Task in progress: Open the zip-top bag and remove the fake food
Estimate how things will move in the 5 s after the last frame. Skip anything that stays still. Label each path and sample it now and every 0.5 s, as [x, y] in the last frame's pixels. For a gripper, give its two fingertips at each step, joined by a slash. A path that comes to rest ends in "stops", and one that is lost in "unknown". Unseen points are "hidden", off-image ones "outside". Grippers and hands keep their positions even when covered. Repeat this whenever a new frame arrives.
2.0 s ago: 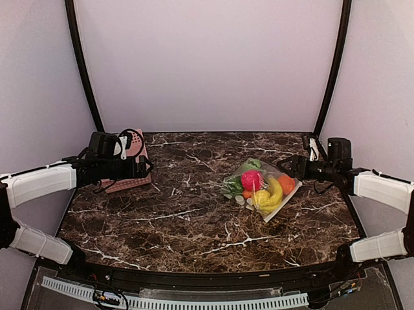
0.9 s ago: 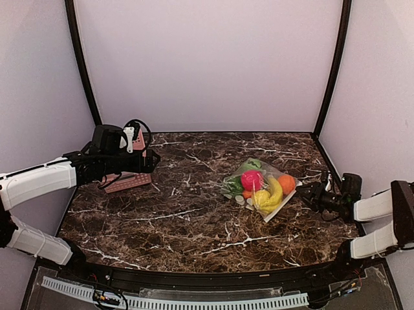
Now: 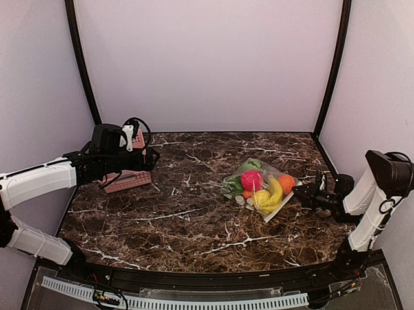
clear polka-dot zip-top bag: [261, 189] [254, 187] [243, 183] [230, 183] [221, 185] [215, 186] [202, 194] [207, 211] [209, 215] stops
yellow banana bunch: [273, 195] [264, 190] [247, 184] [227, 185] [219, 186] [212, 187] [194, 192] [198, 205] [199, 209] stops
yellow pear: [261, 198] [255, 197] [246, 196] [230, 198] [221, 199] [209, 200] [192, 207] [190, 219] [190, 222] stops
orange fruit: [286, 184] [277, 175] [263, 166] [247, 168] [237, 168] [232, 171] [221, 181] [228, 207] [231, 214] stops
red apple: [252, 180] [243, 179] [234, 176] [226, 177] [221, 178] [217, 179] [208, 185] [215, 203] [217, 208] stops
round green toy melon: [253, 168] [246, 171] [237, 176] [236, 183] [232, 186] [228, 190] [220, 203] [232, 226] [235, 233] stops
green toy vegetable: [234, 186] [228, 189] [221, 191] [218, 192] [213, 196] [209, 200] [203, 212] [209, 231] [211, 236] stops
robot's left gripper: [136, 154]/[159, 155] [143, 153]/[165, 158] [186, 148]/[204, 163] [226, 163]/[233, 172] [231, 168]/[234, 172] [218, 171]/[218, 171] [204, 171]/[204, 172] [205, 192]/[205, 192] stops
robot's right gripper: [293, 188]/[293, 192] [287, 177]/[287, 177] [270, 164]/[270, 165] [244, 161]/[244, 162] [235, 159]/[235, 160] [241, 152]/[246, 159] [252, 169]/[261, 161] [249, 192]/[252, 177] [247, 206]/[246, 186] [242, 205]/[242, 194] [238, 199]/[238, 198]

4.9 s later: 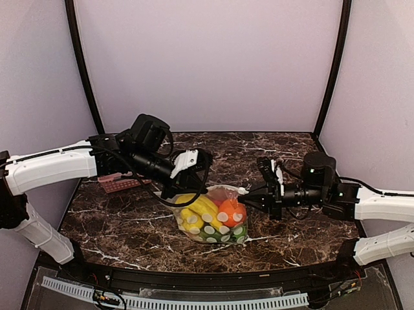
clear polka-dot zip-top bag: [210, 214] [210, 214] [210, 216] [213, 217] [218, 215] [229, 210] [234, 206] [236, 207] [234, 209] [235, 209] [241, 203]
yellow banana bunch: [201, 208] [200, 208] [200, 210] [202, 211] [210, 211] [220, 207] [226, 204] [228, 206] [227, 209] [228, 208] [231, 202]
yellow pear: [192, 222] [192, 222] [194, 224] [197, 225] [203, 226] [214, 223] [222, 219] [227, 220] [227, 223] [228, 223] [229, 217]
orange fruit: [232, 212] [232, 212] [233, 211] [235, 210] [241, 208] [253, 202] [259, 199] [259, 200] [257, 200] [259, 199] [263, 197]
red apple: [219, 207] [220, 206] [221, 206] [223, 206] [227, 205] [238, 203] [243, 201] [245, 200] [245, 200] [246, 200] [251, 197]
round green toy melon: [237, 232] [237, 231] [239, 230] [240, 228] [245, 227] [255, 221] [259, 218] [262, 218] [261, 218] [263, 218] [268, 217]
green toy vegetable: [213, 234] [213, 234] [215, 234] [219, 234] [226, 233] [237, 229] [243, 225] [246, 225] [247, 227] [248, 227] [251, 224]
small orange-green mango: hidden hidden hidden hidden hidden [222, 235] [228, 231] [231, 231] [232, 232] [232, 232] [234, 228]
robot's left gripper: [207, 191]/[207, 191] [226, 175]/[225, 191] [246, 181]/[245, 194] [243, 190]/[243, 193] [228, 189]/[228, 191] [200, 191]/[200, 194] [185, 190]/[186, 192] [189, 187]/[192, 196] [204, 177]/[207, 188] [207, 194]/[207, 197] [211, 187]/[211, 187]
robot's right gripper: [238, 200]/[238, 199] [238, 199]/[238, 198] [240, 198]/[240, 198] [244, 197]/[244, 196] [253, 192]/[253, 192] [269, 181]/[269, 181] [277, 177]/[277, 177] [268, 181]/[268, 180] [267, 182]/[267, 181] [268, 181]/[268, 181] [271, 180]/[271, 179]

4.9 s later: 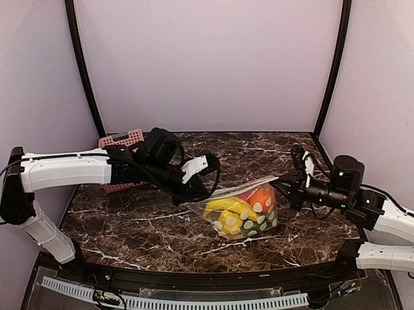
clear polka-dot zip-top bag: [239, 208] [245, 189] [243, 190] [243, 190] [243, 192] [243, 192] [241, 194] [238, 198] [239, 201] [245, 199] [241, 196]
yellow banana bunch: [230, 207] [234, 188] [233, 186] [234, 188] [234, 191] [234, 192] [233, 191] [225, 195] [223, 197] [228, 190] [227, 186]
yellow pear: [230, 222] [228, 202] [227, 200] [226, 200] [226, 201] [226, 201] [226, 202] [223, 203] [224, 205] [232, 202] [232, 199]
orange fruit: [262, 199] [266, 194] [261, 197] [261, 197] [261, 199] [261, 200] [260, 202] [254, 203] [252, 209] [254, 207] [251, 204]
red apple: [249, 200] [255, 189] [252, 187] [251, 186] [251, 187] [250, 187] [248, 189] [247, 194] [251, 200] [258, 199] [257, 197]
green toy vegetable: [251, 226] [249, 216] [248, 211] [247, 210] [247, 211] [247, 211] [246, 211] [244, 212] hidden hidden hidden
small orange-green mango: [235, 231] [234, 218] hidden hidden hidden hidden hidden hidden hidden hidden hidden
robot's left gripper: [208, 194]/[208, 194] [232, 151]/[232, 151] [237, 158]/[237, 159] [234, 172]/[234, 172] [232, 167]/[232, 167] [231, 169]/[231, 169] [201, 166]/[208, 176] [191, 189]/[199, 192] [205, 196]/[207, 196] [223, 181]/[223, 181] [196, 180]/[196, 180]
robot's right gripper: [270, 181]/[270, 180] [278, 162]/[279, 162] [267, 184]/[267, 184] [259, 187]/[272, 169] [246, 170]/[256, 160] [247, 169]/[249, 167] [240, 175]/[240, 175] [224, 176]/[225, 176] [218, 194]/[218, 194] [228, 187]/[228, 187] [232, 182]/[233, 181]

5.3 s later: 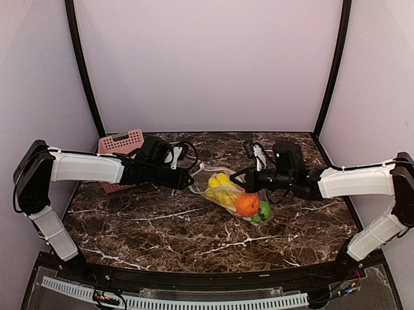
clear polka-dot zip-top bag: [234, 194] [233, 195] [234, 196] [234, 196] [235, 196] [236, 196] [238, 196] [238, 197] [241, 198] stops
yellow banana bunch: [223, 187] [219, 190] [219, 190] [220, 190] [221, 189] [221, 188] [224, 188] [227, 189] [228, 188] [229, 186] [226, 172]
orange fruit: [246, 204] [243, 206] [242, 206] [242, 205] [243, 205] [243, 205] [243, 206] [243, 208] [249, 210] [252, 211] [248, 213]
round green toy melon: [261, 212] [260, 213] [260, 214] [260, 214] [260, 214] [261, 215] [261, 216] [260, 217] [265, 220] [268, 222] [268, 222]
robot's left gripper: [188, 180]/[192, 181] [191, 175]/[202, 177] [204, 189]/[215, 187] [213, 187]/[219, 184] [212, 187]/[215, 186] [216, 181]/[225, 176] [221, 183]/[229, 179] [221, 185]/[225, 183] [223, 182]/[228, 182] [223, 182]/[227, 186] [222, 166]/[226, 171]
robot's right gripper: [230, 179]/[230, 178] [219, 183]/[219, 183] [219, 181]/[219, 180] [219, 179]/[219, 179] [221, 176]/[221, 176] [222, 176]/[222, 176] [224, 177]/[224, 177] [228, 173]/[228, 173] [235, 167]/[235, 166] [244, 165]/[245, 165] [245, 169]/[246, 169]

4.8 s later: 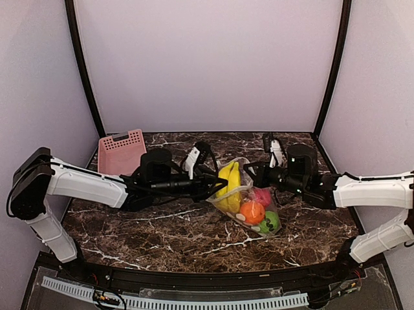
clear polka-dot zip-top bag: [245, 199] [242, 200] [242, 200] [243, 199] [243, 199] [243, 199] [243, 199] [243, 199] [243, 199] [243, 201] [245, 209]
yellow banana bunch: [228, 183] [223, 156] [155, 128] [127, 146] [132, 148] [133, 152] [134, 156] stops
orange fruit: [252, 212] [243, 214] [243, 215] [244, 215] [245, 215] [245, 215] [245, 215] [245, 215] [245, 215] [243, 216] [240, 221]
robot's left gripper: [222, 177]/[226, 182] [212, 145]/[217, 147] [142, 117]/[148, 114] [116, 136]/[123, 133] [123, 137]/[130, 135] [125, 140]/[131, 138] [127, 142]/[138, 137] [130, 131]/[145, 125] [176, 142]/[188, 147] [216, 183]/[222, 197] [228, 193]/[233, 207]
robot's right gripper: [245, 166]/[245, 166] [246, 170]/[246, 170] [247, 171]/[247, 171] [249, 171]/[249, 170] [250, 171]/[250, 171] [250, 171]/[250, 171] [250, 171]/[251, 171] [250, 170]/[250, 170] [247, 171]/[248, 171] [243, 174]/[243, 174] [242, 184]/[243, 184]

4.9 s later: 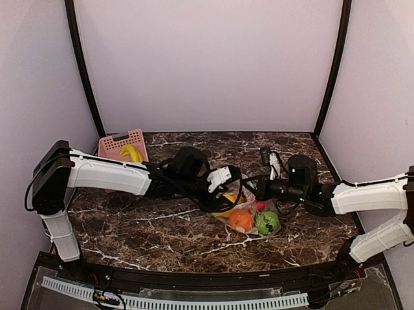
yellow pear: [226, 205] [225, 205] [222, 204] [218, 197] [216, 182] [175, 152] [128, 135] [116, 144] [115, 153] [113, 156] [112, 158]
robot's left gripper: [228, 191]/[232, 206] [221, 196]/[229, 214] [220, 199]/[227, 214] [214, 193]/[222, 209] [215, 178]/[224, 192] [167, 139]/[179, 142] [108, 138]/[121, 132] [109, 143]/[122, 139] [106, 154]/[120, 151] [104, 146]/[123, 141] [109, 121]/[131, 117]

